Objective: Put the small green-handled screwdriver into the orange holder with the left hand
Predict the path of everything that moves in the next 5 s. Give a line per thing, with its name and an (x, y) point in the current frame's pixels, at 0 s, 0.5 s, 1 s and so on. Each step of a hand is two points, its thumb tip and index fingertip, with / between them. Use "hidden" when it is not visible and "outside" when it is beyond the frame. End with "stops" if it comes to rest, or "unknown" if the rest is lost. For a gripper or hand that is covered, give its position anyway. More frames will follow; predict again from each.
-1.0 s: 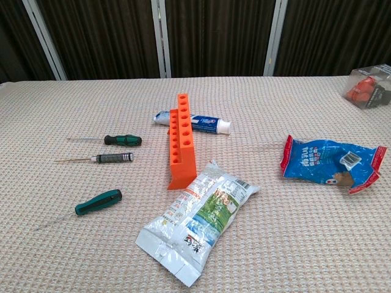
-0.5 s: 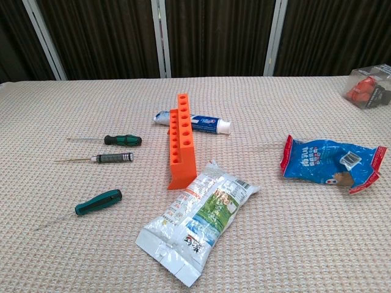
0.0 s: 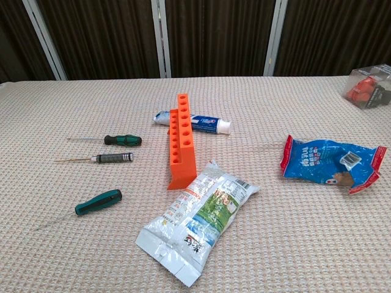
small green-and-black screwdriver: (114, 140) (114, 140) (114, 140) (114, 140) (114, 140) (114, 140) (117, 136) (128, 109) (146, 62) (188, 46) (204, 49)
left robot hand: outside (1, 130)/(16, 107) (75, 130)/(88, 110) (115, 139)/(122, 127) (120, 145)/(125, 134) (127, 147)/(130, 135) (132, 141)/(135, 130) (140, 107)/(141, 95) (153, 49)/(151, 34) (196, 26)/(192, 13) (213, 26)/(206, 16)

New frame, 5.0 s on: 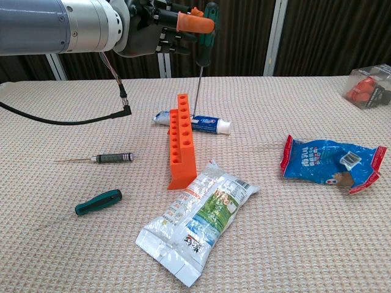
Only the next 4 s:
small green-and-black screwdriver: (204, 49) (192, 49) (190, 49) (190, 54) (189, 65) (184, 76) (180, 90) (178, 95) (178, 96)
left robot hand: (213, 26)/(206, 16) (198, 25)/(192, 15) (197, 26)/(191, 16) (197, 32)/(191, 22) (195, 48)/(189, 37) (188, 67)/(184, 53) (182, 85)/(179, 70) (177, 94)/(184, 78) (167, 65)/(161, 26)

